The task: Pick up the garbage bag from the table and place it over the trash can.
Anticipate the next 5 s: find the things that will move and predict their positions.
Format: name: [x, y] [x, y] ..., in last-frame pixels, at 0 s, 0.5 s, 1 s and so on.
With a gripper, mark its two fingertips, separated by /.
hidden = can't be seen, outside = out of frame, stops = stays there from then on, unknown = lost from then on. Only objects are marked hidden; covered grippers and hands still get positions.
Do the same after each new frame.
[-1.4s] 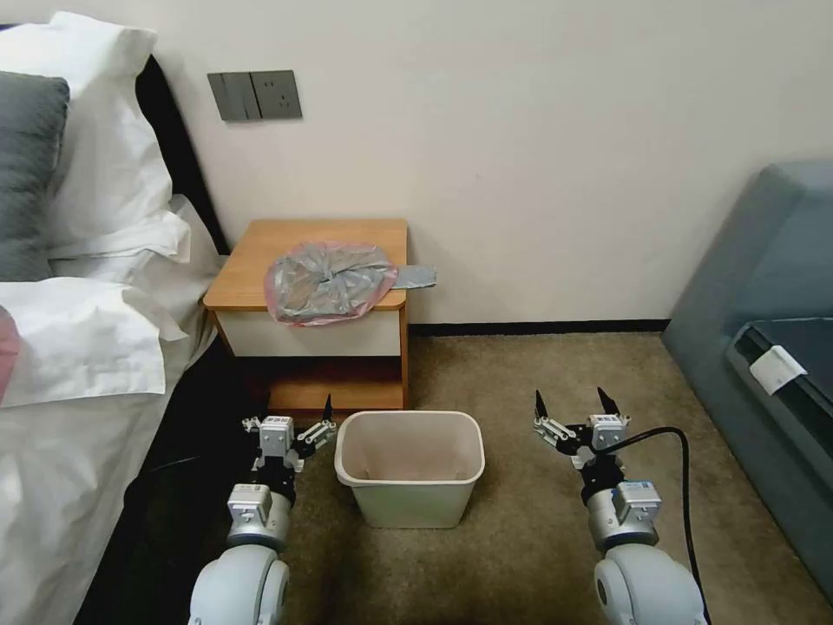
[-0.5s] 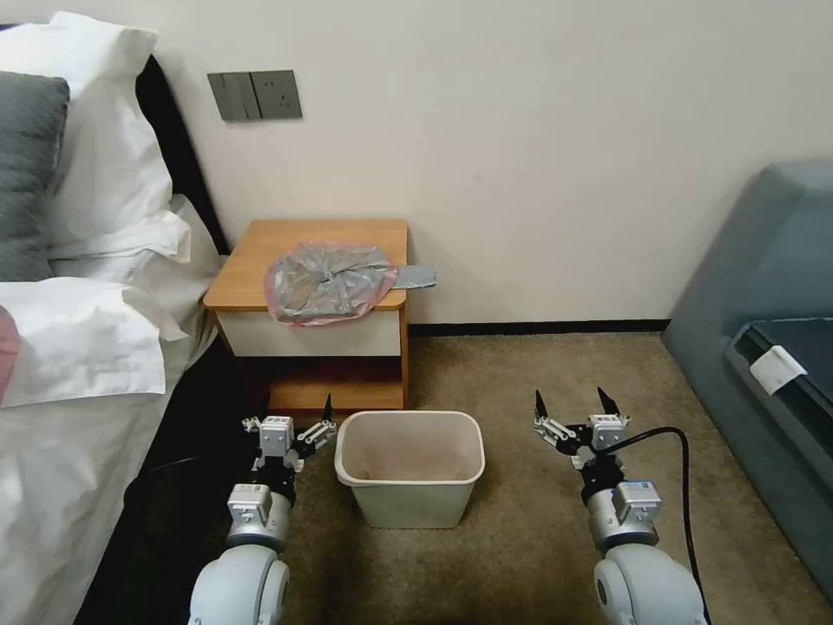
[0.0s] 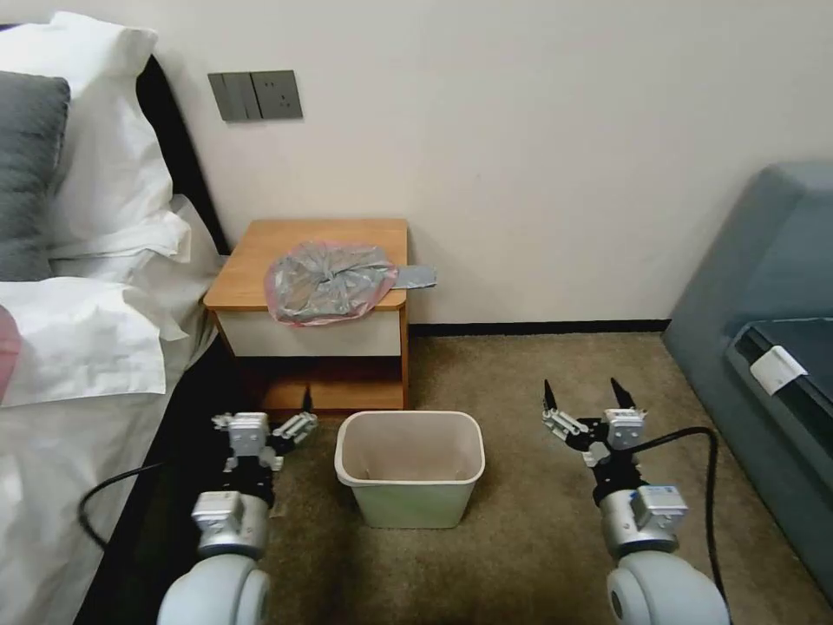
gray garbage bag with pink edge: [337, 281] [337, 281] [337, 281] [337, 281] [337, 281] [339, 291] [349, 341] [358, 390] [365, 439] [365, 454] [367, 451]
robot's left gripper: [238, 384]/[304, 382] [142, 362]/[232, 352] [179, 384]/[260, 379] [178, 391]/[260, 386] [177, 395]/[259, 390] [178, 395]/[260, 390] [180, 392]/[262, 389] [187, 382]/[268, 379] [194, 380]/[273, 378] [205, 383]/[281, 379] [243, 400]/[312, 398]
robot's right gripper: [614, 380]/[548, 381] [645, 360]/[567, 359] [579, 358]/[524, 345] [472, 311]/[461, 269] [431, 295]/[423, 255] [420, 284]/[415, 260] [421, 276]/[421, 274] [443, 327]/[443, 327] [445, 404]/[445, 404] [473, 438]/[456, 422] [519, 423]/[483, 388]

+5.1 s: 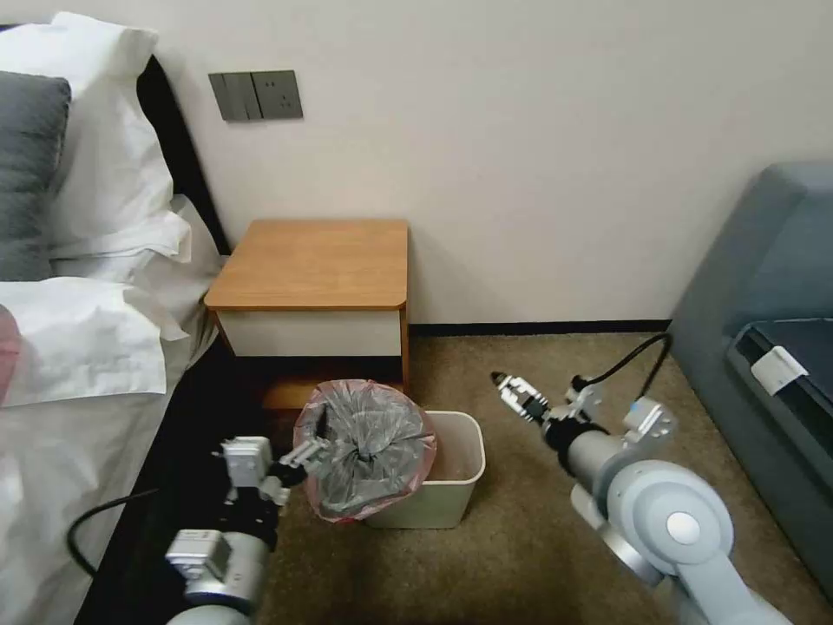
gray garbage bag with pink edge: [367, 449] [368, 449] [368, 448] [375, 446] [383, 445] [387, 444] [388, 444] [379, 436] stops
pale green trash can: [410, 467] [410, 467] [410, 467] [410, 467] [410, 467] [412, 468] [415, 469] [409, 436] [414, 435] stops
robot's left gripper: [259, 407]/[325, 406] [306, 438]/[350, 436] [303, 444]/[335, 440] [320, 439]/[350, 436] [331, 434]/[353, 433] [337, 439]/[362, 436] [347, 443]/[356, 442] [341, 429]/[345, 428] [339, 414]/[343, 414] [338, 412]/[343, 412] [342, 407]/[346, 407]
robot's right gripper: [532, 412]/[494, 377] [561, 407]/[519, 372] [558, 417]/[516, 382] [569, 422]/[526, 386] [573, 424]/[531, 387] [574, 434]/[531, 397] [572, 439]/[530, 402] [535, 395]/[490, 371] [452, 418]/[402, 430] [447, 407]/[397, 421] [444, 406]/[397, 421]

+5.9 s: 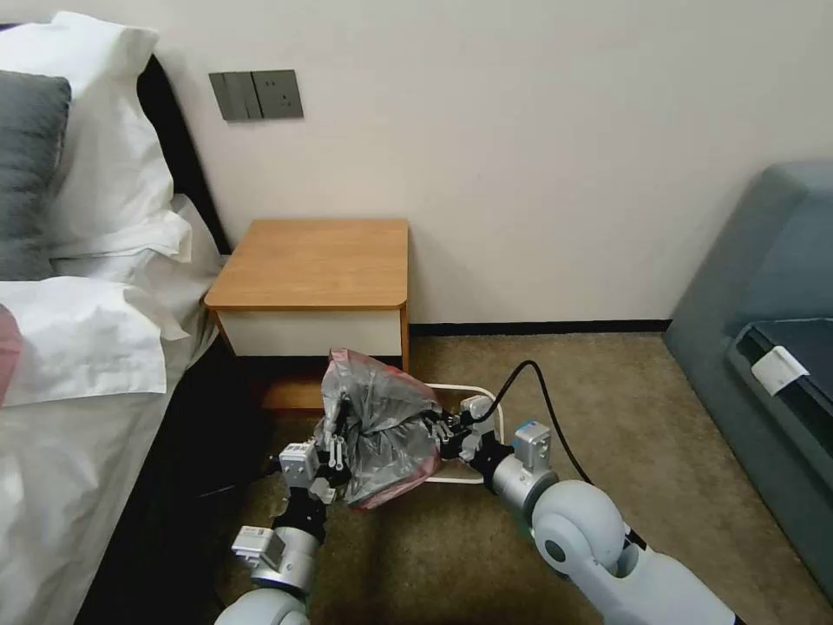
gray garbage bag with pink edge: [379, 428] [379, 424] [380, 415] [389, 408] [394, 401] [389, 401] [377, 397] [373, 393] [372, 395] stops
pale green trash can: [420, 432] [388, 428] [394, 424] [398, 420] [400, 414] [393, 418] [382, 416] [374, 412] [375, 414] [377, 416] [383, 420]
robot's left gripper: [338, 405]/[343, 405] [310, 410]/[314, 409] [319, 413]/[323, 413] [329, 410]/[333, 410] [323, 398]/[327, 397] [317, 403]/[321, 402] [303, 404]/[307, 403] [293, 391]/[297, 391] [296, 391]/[300, 391] [299, 392]/[303, 392] [306, 397]/[310, 397]
robot's right gripper: [425, 407]/[423, 408] [438, 401]/[437, 402] [430, 367]/[430, 367] [461, 353]/[461, 353] [477, 376]/[476, 376] [475, 367]/[468, 367] [481, 346]/[450, 353] [481, 335]/[454, 330] [457, 343]/[440, 337] [445, 339]/[441, 338] [447, 331]/[447, 331]

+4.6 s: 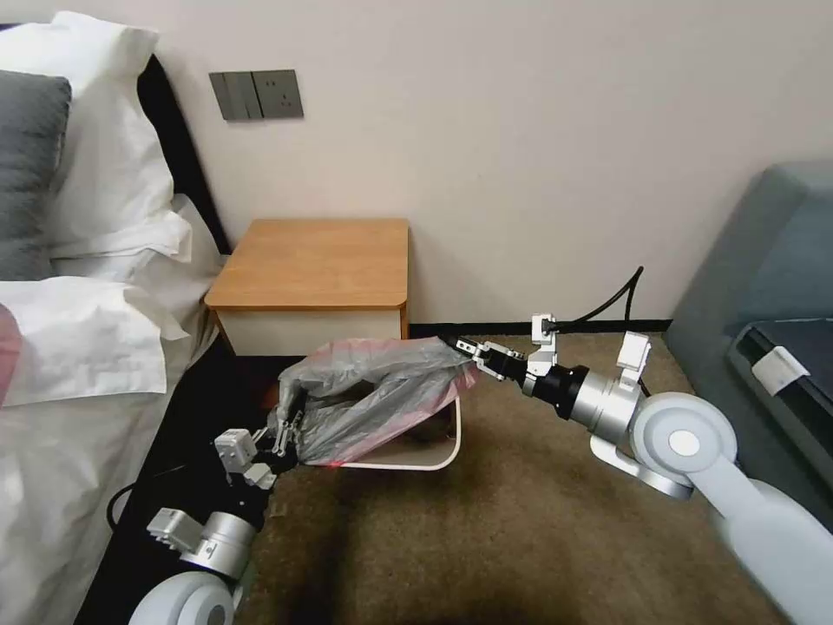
gray garbage bag with pink edge: [372, 400] [374, 400] [368, 398] [359, 395] [355, 389] [359, 385] [363, 385] [366, 385] [368, 383] [374, 392] [375, 402]
pale green trash can: [377, 417] [384, 421] [375, 410] [364, 403] [361, 395] [362, 393] [364, 393] [367, 393] [368, 391] [369, 396] [371, 400]
robot's right gripper: [444, 338]/[443, 337] [450, 334]/[450, 334] [460, 355]/[460, 355] [451, 357]/[450, 357] [468, 361]/[454, 345] [463, 385]/[453, 341] [455, 369]/[445, 342] [448, 357]/[446, 352] [448, 356]/[448, 356] [464, 397]/[464, 397] [468, 420]/[468, 420]

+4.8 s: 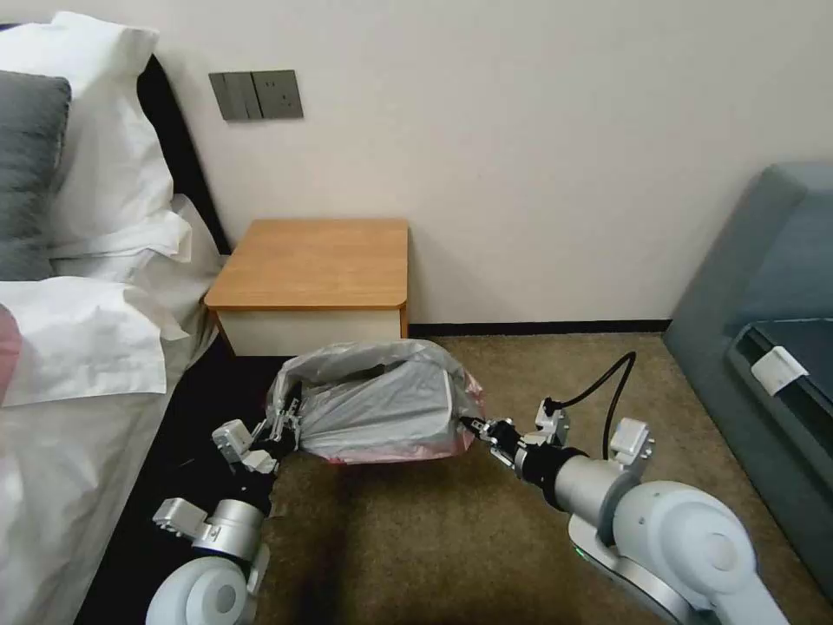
gray garbage bag with pink edge: [376, 402] [374, 402] [369, 402] [363, 408] [372, 419] [390, 425] [393, 422] [399, 424] [390, 425] [376, 421] [382, 436]
pale green trash can: [371, 401] [370, 399] [367, 399] [364, 407] [374, 419] [392, 425] [396, 422] [401, 424] [393, 425] [374, 421] [380, 436]
robot's left gripper: [295, 384]/[298, 382] [295, 385]/[298, 384] [294, 388]/[297, 387] [286, 391]/[289, 389] [309, 397]/[313, 397] [322, 395]/[326, 395] [326, 388]/[330, 388] [331, 385]/[336, 385] [323, 395]/[327, 394] [303, 410]/[307, 409] [310, 421]/[313, 420]
robot's right gripper: [464, 421]/[464, 421] [469, 407]/[469, 407] [467, 425]/[461, 421] [490, 431]/[459, 432] [438, 378]/[406, 427] [379, 404]/[374, 420] [365, 420]/[365, 420] [389, 414]/[388, 414] [380, 414]/[380, 414] [440, 329]/[433, 334] [551, 354]/[507, 367]

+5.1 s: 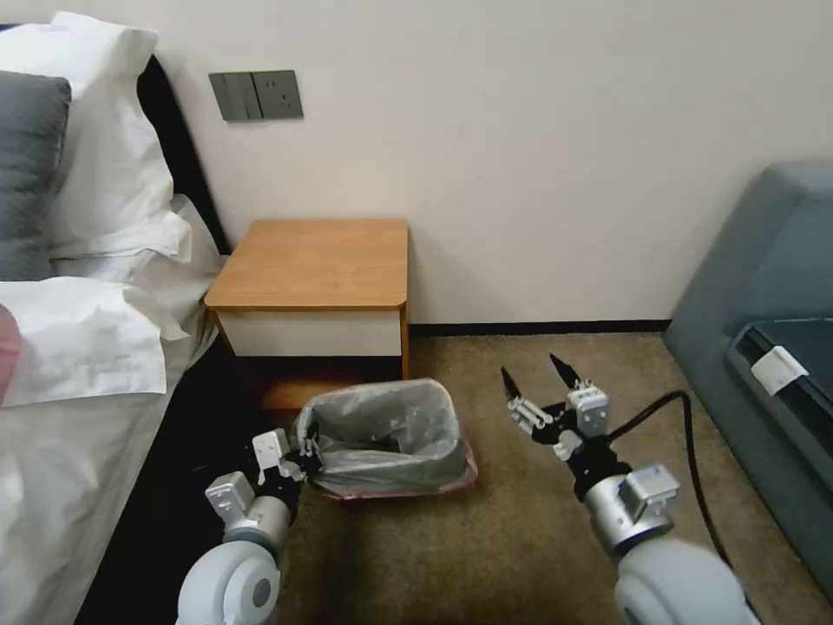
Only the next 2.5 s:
gray garbage bag with pink edge: [384, 440] [390, 450] [397, 461] stops
pale green trash can: [383, 440] [389, 452] [396, 463] stops
robot's left gripper: [315, 427]/[319, 425] [330, 444]/[341, 441] [296, 441]/[339, 431] [204, 425]/[274, 419] [150, 465]/[230, 455] [151, 465]/[231, 455]
robot's right gripper: [553, 363]/[501, 377] [559, 359]/[496, 375] [550, 363]/[487, 378] [578, 415]/[511, 428] [596, 437]/[525, 445] [596, 436]/[525, 444]

